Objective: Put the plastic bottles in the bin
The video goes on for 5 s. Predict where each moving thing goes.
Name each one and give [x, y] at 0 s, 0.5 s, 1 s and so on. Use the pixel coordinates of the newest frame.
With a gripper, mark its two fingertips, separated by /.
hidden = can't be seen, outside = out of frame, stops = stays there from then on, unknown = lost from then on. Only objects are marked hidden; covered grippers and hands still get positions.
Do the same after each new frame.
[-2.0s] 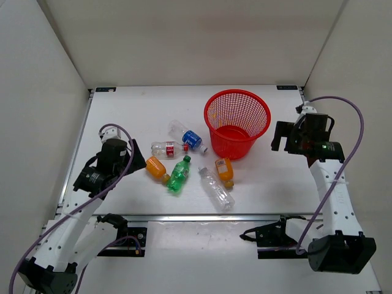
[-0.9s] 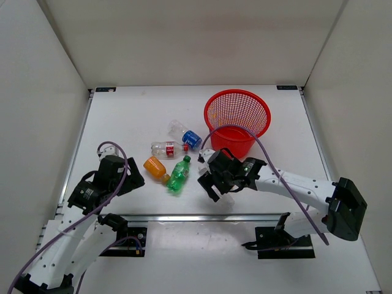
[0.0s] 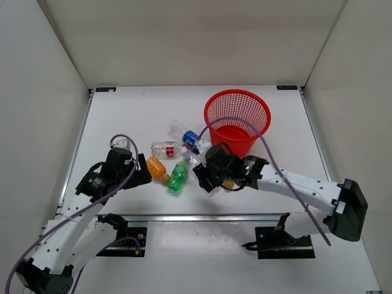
clear unlabeled bottle: [201, 172] [220, 99] [227, 120] [228, 134] [232, 135] [232, 135] [231, 134] [230, 132] [230, 132] hidden [235, 132]
green bottle: [179, 175] [179, 175] [179, 175] [179, 175] [186, 167] [222, 92] [238, 120] [239, 122] [239, 121] hidden [241, 119]
orange bottle with white label: [225, 172] [225, 172] [225, 172] [225, 172] [225, 172] [225, 172] [225, 172] [225, 172] [225, 170] [212, 124] [223, 120]
robot's left gripper: [130, 181]/[150, 176] [146, 172]/[166, 172] [169, 166]/[188, 172] [172, 170]/[189, 178] [180, 165]/[193, 170] [211, 87]/[227, 89] [223, 111]/[243, 117] [142, 152]/[163, 150] [131, 175]/[150, 168] [133, 181]/[152, 172] [139, 179]/[157, 170]
robot's right gripper: [201, 183]/[210, 175] [220, 112]/[231, 106] [227, 114]/[248, 107] [252, 128]/[276, 125] [261, 149]/[285, 150] [267, 166]/[291, 170] [228, 179]/[246, 169] [216, 178]/[235, 167] [221, 176]/[234, 171] [207, 122]/[221, 114] [217, 114]/[238, 106]

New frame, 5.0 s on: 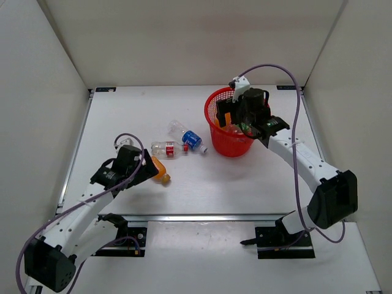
orange bottle: [157, 170] [157, 170] [156, 172] [189, 124] [230, 109] [247, 123] [250, 124] stops
clear bottle with blue label: [187, 136] [187, 136] [187, 136] [187, 136] [187, 136] [187, 136] [187, 136] [187, 136] [186, 137] [183, 124] [208, 88]
robot's left gripper: [138, 179]/[157, 170] [143, 174]/[160, 165] [148, 171]/[161, 163] [155, 137]/[170, 131] [227, 97]/[247, 96] [198, 105]/[220, 105] [134, 179]/[151, 169] [135, 188]/[152, 177] [133, 190]/[150, 179] [133, 186]/[151, 175] [136, 184]/[153, 174]
robot's right gripper: [217, 115]/[238, 106] [252, 116]/[277, 113] [267, 139]/[291, 140] [281, 150]/[305, 158] [279, 153]/[303, 161] [269, 133]/[296, 132] [184, 124]/[202, 108] [163, 128]/[178, 114] [175, 134]/[186, 125] [170, 123]/[179, 117] [186, 72]/[197, 63]

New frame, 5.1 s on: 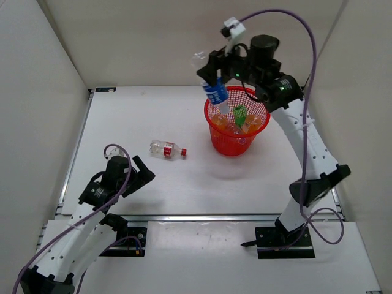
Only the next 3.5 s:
clear bottle with blue label: [211, 83] [224, 106] [223, 121] [221, 124] stops
clear bottle with red label: [167, 149] [167, 149] [167, 149] [167, 149] [168, 146] [172, 130] [225, 89] [242, 113]
robot's left gripper: [137, 185]/[153, 175] [142, 181]/[157, 168] [146, 167]/[161, 154] [152, 158]/[166, 145] [158, 150]/[171, 138] [165, 129]/[176, 120] [224, 57]/[239, 50] [229, 89]/[250, 87]
robot's right gripper: [199, 71]/[210, 63] [223, 92]/[233, 90] [217, 107]/[235, 101] [241, 107]/[265, 103] [268, 119]/[294, 119] [283, 130]/[310, 134] [284, 142]/[311, 146] [283, 144]/[309, 147]

